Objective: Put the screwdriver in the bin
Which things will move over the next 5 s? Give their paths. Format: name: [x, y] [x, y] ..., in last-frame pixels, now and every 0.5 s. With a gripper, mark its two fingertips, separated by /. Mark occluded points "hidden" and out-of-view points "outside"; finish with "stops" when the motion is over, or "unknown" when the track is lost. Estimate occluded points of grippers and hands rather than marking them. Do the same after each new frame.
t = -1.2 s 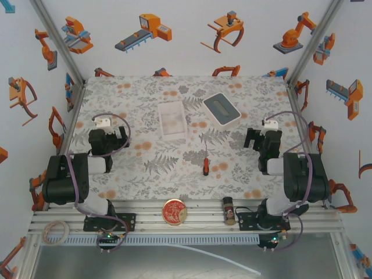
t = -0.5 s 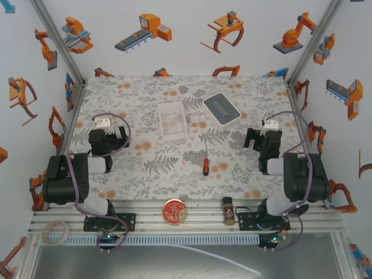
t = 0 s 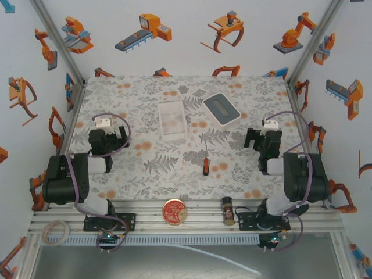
orange and black screwdriver: [206, 162] [206, 162] [206, 162] [206, 162] [206, 162] [206, 162] [206, 162] [206, 162] [208, 158] hidden [177, 123]
left gripper: [128, 146]/[108, 149] [127, 141]/[104, 144] [125, 137]/[101, 139] [125, 139]/[99, 140] [130, 150]/[103, 148] [136, 156]/[110, 153] [137, 158]/[111, 154] [139, 159]/[113, 155] stops
right gripper: [245, 146]/[266, 151] [249, 140]/[270, 148] [253, 134]/[275, 145] [247, 137]/[270, 147] [223, 155]/[246, 158] [203, 167]/[223, 166] [199, 168]/[216, 167] [203, 166]/[209, 166] [206, 163]/[212, 163] [200, 151]/[207, 149] [183, 135]/[190, 133]

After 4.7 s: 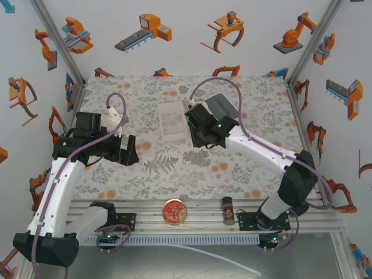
left gripper: [139, 161]/[113, 158] [139, 162]/[113, 158] [139, 162]/[113, 159] [139, 161]/[113, 159] [139, 161]/[113, 158] [139, 160]/[113, 158] [139, 160]/[113, 158] [138, 161]/[112, 158] [139, 155]/[113, 151] [137, 144]/[112, 143] [134, 146]/[111, 147]
right gripper: [195, 142]/[202, 141] [176, 130]/[182, 127] [174, 126]/[180, 124] [172, 126]/[178, 124] [172, 127]/[178, 124] [171, 128]/[181, 124] [170, 127]/[183, 122] [180, 129]/[200, 124] [206, 149]/[233, 145] [233, 159]/[261, 159] [249, 156]/[273, 161]

